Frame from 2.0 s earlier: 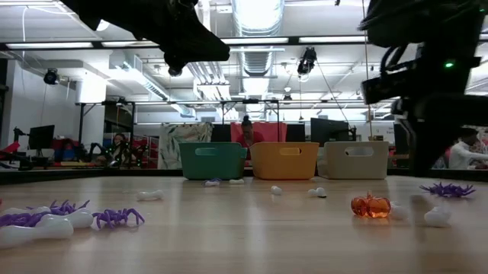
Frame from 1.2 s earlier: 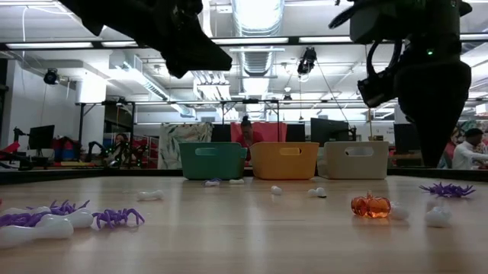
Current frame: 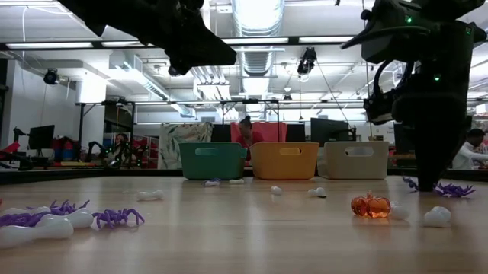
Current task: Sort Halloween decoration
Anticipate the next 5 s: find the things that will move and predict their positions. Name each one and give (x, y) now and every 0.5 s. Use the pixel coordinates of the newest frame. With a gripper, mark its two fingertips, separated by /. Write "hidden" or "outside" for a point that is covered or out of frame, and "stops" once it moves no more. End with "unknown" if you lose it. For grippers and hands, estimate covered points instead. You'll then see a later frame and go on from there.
purple toy spider: (422, 185) (364, 185) (348, 186) stops
robot's left gripper: (233, 60)/(234, 56) (233, 60)/(234, 56) (234, 60)/(234, 55) (263, 67)/(264, 63) (317, 105)/(319, 104) (343, 149)/(343, 149) (339, 168)/(339, 168) (338, 170)/(338, 170) (336, 172)/(336, 172) (339, 171)/(339, 171) (338, 168)/(338, 168)
robot's right gripper: (427, 191)/(428, 191) (414, 179)/(414, 179) (358, 147)/(358, 147) (353, 160)/(353, 160) (359, 157)/(359, 157) (375, 164)/(375, 164) (356, 154)/(358, 155) (358, 163)/(360, 165) (361, 174)/(364, 175) stops

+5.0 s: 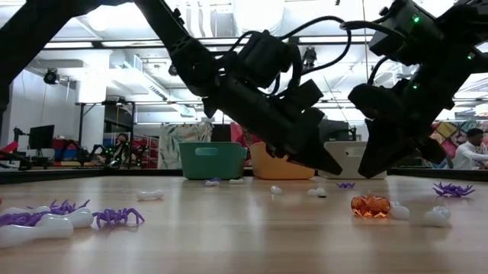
purple toy spider: (345, 186) (346, 183) (347, 183) (347, 182) (347, 182) (348, 183) (346, 180) (330, 155) (330, 124) hidden hidden
robot's left gripper: (338, 168)/(338, 168) (339, 180)/(339, 180) (339, 182)/(339, 182) (339, 183)/(339, 183) (339, 183)/(339, 183) (338, 184)/(338, 184) (335, 180)/(335, 180) (314, 144)/(314, 144) (264, 80)/(264, 80) (252, 80)/(252, 80) (253, 77)/(253, 77)
robot's right gripper: (363, 174)/(365, 176) (359, 173)/(361, 175) (361, 174)/(364, 176) (354, 171)/(354, 171) (352, 172)/(360, 178) (346, 181)/(353, 187) (350, 182)/(350, 182) (335, 154)/(335, 154) (326, 123)/(326, 123) (348, 125)/(348, 125) (353, 140)/(357, 140)

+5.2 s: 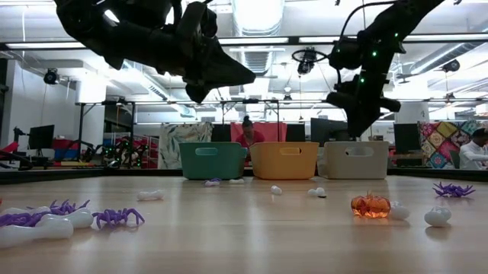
white toy bone: (150, 196) (150, 196) (150, 196) (150, 196) (150, 196) (150, 196) (150, 196) (150, 196) (147, 190) (143, 183) hidden
robot's left gripper: (253, 77)/(253, 77) (225, 129)/(225, 129) (191, 145)/(191, 145) (158, 136)/(158, 136) (153, 152)/(153, 152) (154, 171)/(155, 170) (154, 174)/(158, 171) (156, 203)/(161, 203) (152, 207)/(152, 207) (145, 177)/(145, 177) (172, 133)/(172, 133)
robot's right gripper: (350, 136)/(356, 136) (333, 108)/(337, 109) (325, 85)/(328, 85) (323, 84)/(326, 85) (323, 85)/(326, 86) (324, 85)/(326, 87) stops

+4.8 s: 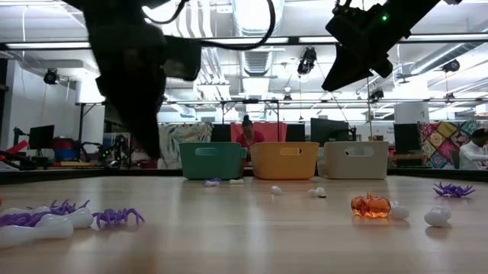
robot's left gripper: (155, 154)/(155, 154) (195, 103)/(195, 103) (215, 107)/(215, 107) (218, 131)/(218, 131) (210, 153)/(210, 153) (222, 155)/(222, 155) (220, 162)/(220, 162) (221, 160)/(220, 161) (226, 134)/(226, 134) (225, 113)/(225, 112) (214, 106)/(215, 104)

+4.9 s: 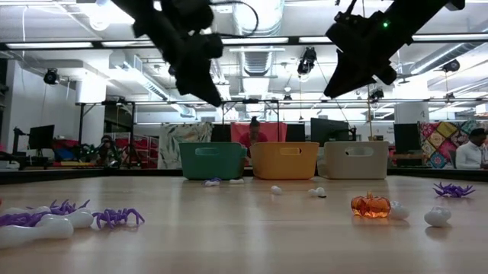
translucent orange pumpkin: (0, 202) (0, 202) (0, 202) (0, 202) (0, 202) (0, 202) (0, 202) (1, 202) (57, 167) (127, 125) (197, 82)
robot's left gripper: (218, 105)/(218, 103) (209, 111)/(209, 108) (156, 115)/(152, 111) (67, 116)/(17, 91) (33, 114)/outside (9, 184)/outside (8, 214)/outside outside outside (73, 103)/(59, 98) (195, 80)/(193, 80)
robot's right gripper: (327, 96)/(330, 97) (312, 82)/(315, 85) (310, 67)/(311, 72) (316, 63)/(316, 68) (316, 63)/(316, 68) (316, 63)/(316, 68) (315, 64)/(315, 69) (315, 64)/(315, 69) (315, 64)/(315, 69) (315, 64)/(315, 69) (331, 81)/(331, 85)

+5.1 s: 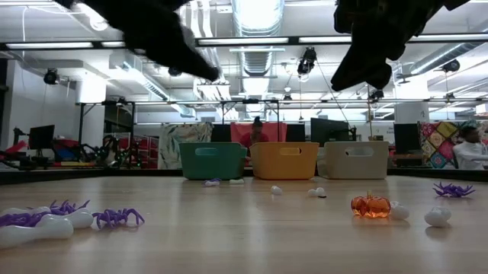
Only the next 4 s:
robot's left gripper: (215, 77)/(214, 77) (253, 80)/(255, 79) (263, 110)/(265, 110) (269, 123)/(271, 124) (268, 123)/(272, 123) (260, 99)/(263, 98) (250, 21)/(249, 13) (220, 23)/(219, 15) (212, 43)/(211, 35)
robot's right gripper: (334, 84)/(335, 88) (333, 86)/(333, 89) (329, 86)/(330, 90) (330, 87)/(331, 90) (330, 87)/(331, 91) (330, 87)/(331, 90) (298, 108)/(299, 110) (267, 104)/(267, 105) (274, 125)/(273, 128)

